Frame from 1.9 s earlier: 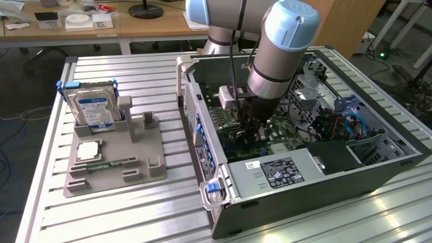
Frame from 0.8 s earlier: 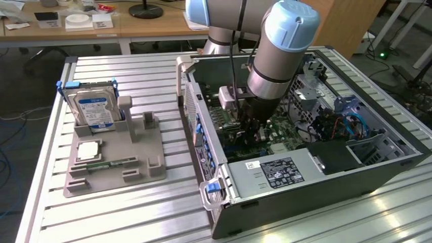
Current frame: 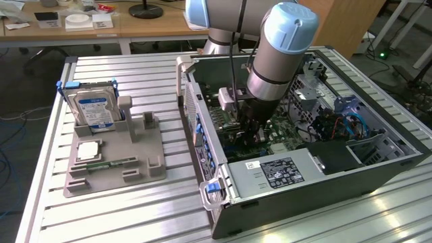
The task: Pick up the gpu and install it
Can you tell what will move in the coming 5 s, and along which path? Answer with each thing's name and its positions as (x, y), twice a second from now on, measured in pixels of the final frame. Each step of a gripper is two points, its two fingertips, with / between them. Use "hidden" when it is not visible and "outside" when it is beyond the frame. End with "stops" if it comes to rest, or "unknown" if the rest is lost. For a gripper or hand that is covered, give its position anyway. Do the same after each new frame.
gripper: (241, 140)/(244, 147) (241, 140)/(244, 147) (241, 140)/(244, 147) (241, 139)/(244, 148) (241, 136)/(245, 147) (243, 130)/(247, 141) (244, 124)/(248, 135) (245, 123)/(249, 133) (245, 125)/(248, 131) stops

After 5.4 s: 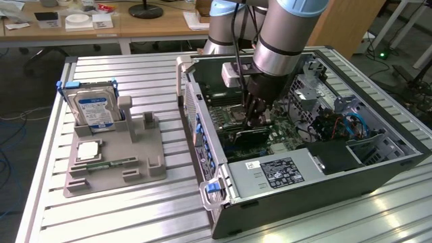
gripper: (247, 128)/(247, 128) (246, 128)/(247, 128) (245, 128)/(245, 129) (238, 129)/(238, 130) (232, 131)/(232, 131) (230, 131)/(230, 131) (227, 130)/(227, 130) (225, 127)/(225, 127) (223, 128)/(223, 128) stops

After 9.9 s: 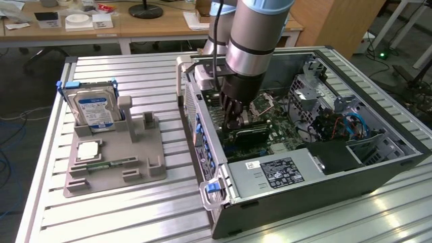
gripper: (227, 131)/(227, 131) (226, 131)/(226, 131) (226, 132)/(226, 132) (225, 132)/(225, 132) (225, 132)/(225, 132) (225, 131)/(225, 131) (225, 129)/(225, 129) (225, 126)/(225, 126) (224, 124)/(224, 124) (219, 125)/(219, 125) (216, 126)/(217, 126)

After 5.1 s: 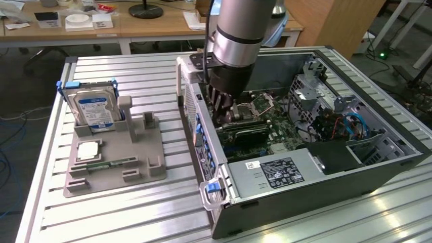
gripper: (216, 126)/(216, 126) (214, 127)/(214, 127) (213, 127)/(213, 127) (214, 128)/(214, 128) (222, 127)/(222, 127) (228, 126)/(229, 126) (235, 127)/(235, 127) stops

